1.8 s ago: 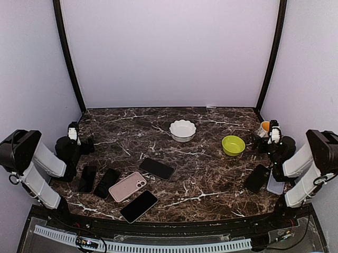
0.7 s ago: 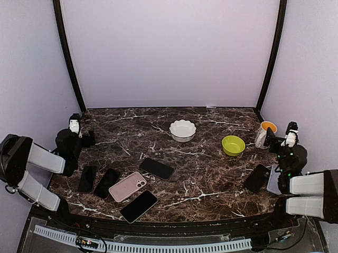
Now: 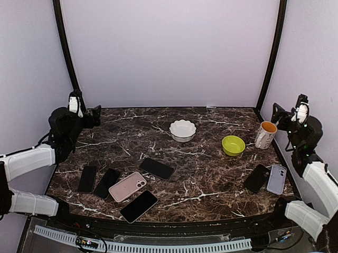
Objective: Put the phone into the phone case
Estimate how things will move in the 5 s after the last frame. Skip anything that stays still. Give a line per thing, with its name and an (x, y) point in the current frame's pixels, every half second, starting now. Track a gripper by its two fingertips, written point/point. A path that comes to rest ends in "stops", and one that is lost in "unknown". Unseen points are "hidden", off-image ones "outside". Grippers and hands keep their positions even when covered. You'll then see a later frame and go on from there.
black phone case: (257, 178) (257, 178) (257, 178) (257, 178) (257, 178) (257, 178) (256, 177) (250, 173) (235, 139) (213, 147) (207, 164)
robot's left gripper: (81, 106)/(100, 107) (98, 89)/(117, 96) (126, 107)/(141, 123) (133, 120)/(146, 136) (134, 129)/(146, 147) stops
robot's right gripper: (275, 105)/(292, 109) (267, 96)/(284, 101) (255, 97)/(274, 98) (253, 148)/(271, 145) (247, 171)/(261, 171) (245, 174)/(256, 175) (249, 177)/(249, 177) (244, 176)/(244, 176) (227, 137)/(227, 137) (200, 136)/(200, 136) (200, 174)/(200, 174)

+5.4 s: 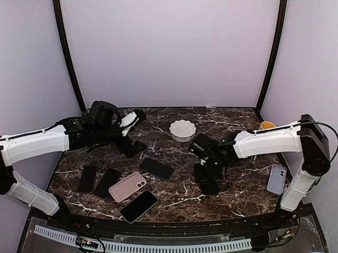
dark phone with purple edge: (157, 168) (157, 168) (157, 168) (157, 168) (157, 168) (157, 168) (157, 168) (161, 166) (167, 161) (167, 144) (166, 142)
robot's left gripper: (135, 129)/(147, 147) (135, 131)/(147, 148) (137, 134)/(148, 151) (134, 137)/(147, 150) (123, 144)/(139, 150) (121, 144)/(137, 150) (121, 145)/(137, 151) (121, 146)/(136, 151) (135, 147)/(150, 150) (147, 135)/(156, 137) (157, 136)/(158, 136)
robot's right gripper: (200, 182)/(200, 182) (196, 185)/(204, 184) (186, 176)/(207, 172) (162, 155)/(181, 145) (144, 165)/(160, 152) (148, 176)/(161, 162) (152, 173)/(161, 164) (159, 177)/(169, 166) (163, 168)/(172, 156) (161, 151)/(172, 136) (160, 149)/(171, 133)

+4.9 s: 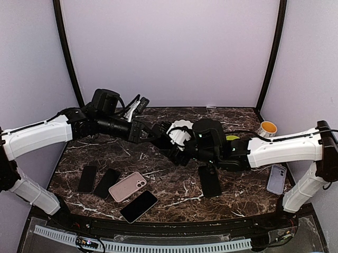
dark phone with purple edge: (166, 142) (166, 141) (169, 123) (178, 102) (187, 85) (196, 83) (198, 88) (212, 119) (212, 135) (211, 139) (211, 139)
robot's left gripper: (155, 137)/(158, 137) (158, 135)/(158, 135) (151, 120)/(152, 121) (156, 99)/(157, 100) (173, 94)/(173, 95) (178, 90)/(178, 90) (183, 92)/(183, 95) (161, 117)/(165, 135) (183, 148)/(185, 167) (196, 149)/(198, 158) (202, 154)/(202, 155)
robot's right gripper: (160, 150)/(171, 134) (161, 148)/(172, 132) (176, 128)/(191, 107) (194, 115)/(201, 104) (197, 99)/(196, 90) (200, 92)/(199, 87) (199, 88)/(199, 87) (208, 118)/(207, 116) (211, 140)/(211, 138) (209, 143)/(208, 141) (208, 143)/(208, 141)

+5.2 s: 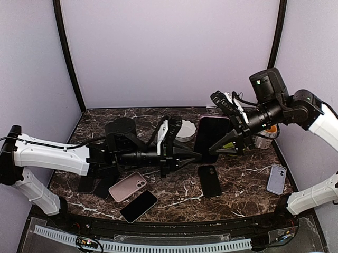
dark phone with purple edge: (211, 140) (192, 128) (181, 113) (182, 113) (191, 123) (209, 150) (206, 164) (205, 153) (211, 156) (210, 163) (207, 170)
robot's left gripper: (202, 153)/(202, 154) (186, 142)/(187, 143) (179, 127)/(180, 128) (181, 128)/(182, 129) (179, 131)/(186, 136) (164, 123)/(181, 134) (151, 125)/(168, 133) (149, 120)/(165, 131) (145, 123)/(161, 133) stops
robot's right gripper: (209, 151)/(205, 134) (194, 141)/(195, 124) (173, 117)/(190, 110) (169, 112)/(189, 105) (172, 117)/(189, 111) (202, 148)/(218, 145) (199, 167)/(214, 164) (197, 151)/(205, 144) (200, 153)/(213, 151) (200, 160)/(216, 158) (196, 167)/(212, 164)

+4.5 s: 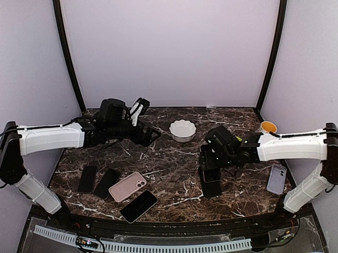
dark phone with purple edge: (210, 163) (207, 170) (210, 175) (210, 178) stops
robot's left gripper: (146, 125)/(161, 134) (145, 124)/(160, 134) (145, 123)/(160, 133) (145, 124)/(160, 134) (145, 124)/(160, 134) (145, 124)/(160, 134) (145, 124)/(160, 134) (145, 124)/(160, 134) (175, 147)/(181, 155) (192, 171)/(196, 175) (199, 174)/(201, 176)
robot's right gripper: (200, 161)/(216, 159) (196, 167)/(211, 164) (199, 171)/(215, 168) (199, 174)/(214, 170) (197, 176)/(213, 172) (198, 176)/(214, 173) (197, 177)/(215, 173) (197, 173)/(215, 169) (209, 164)/(219, 165) (208, 174)/(217, 175) (208, 175)/(216, 175)

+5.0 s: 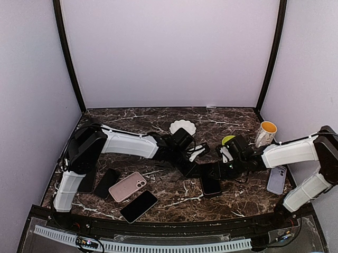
black phone case: (210, 181) (210, 181) (210, 181) (210, 181) (210, 181) (210, 181) (208, 179) (190, 152) (179, 135) (178, 137) (182, 156)
dark phone with purple edge: (210, 179) (210, 179) (210, 179) (210, 179) (210, 179) (210, 179) (208, 177) (190, 151) (179, 134) (178, 136) (182, 155)
robot's left gripper: (199, 174)/(201, 176) (199, 175)/(201, 177) (193, 165)/(195, 167) (180, 161)/(183, 163) (167, 141)/(177, 147) (166, 140)/(178, 148) (166, 140)/(178, 148) (167, 131)/(175, 140) (170, 125)/(173, 129) (173, 128)/(174, 130) (178, 144)/(179, 147)
robot's right gripper: (208, 175)/(216, 175) (211, 176)/(220, 175) (213, 184)/(221, 183) (215, 179)/(227, 178) (201, 180)/(222, 177) (200, 185)/(220, 182) (200, 185)/(217, 182) (182, 159)/(200, 152) (171, 146)/(191, 136) (169, 150)/(189, 138) (171, 156)/(193, 140)

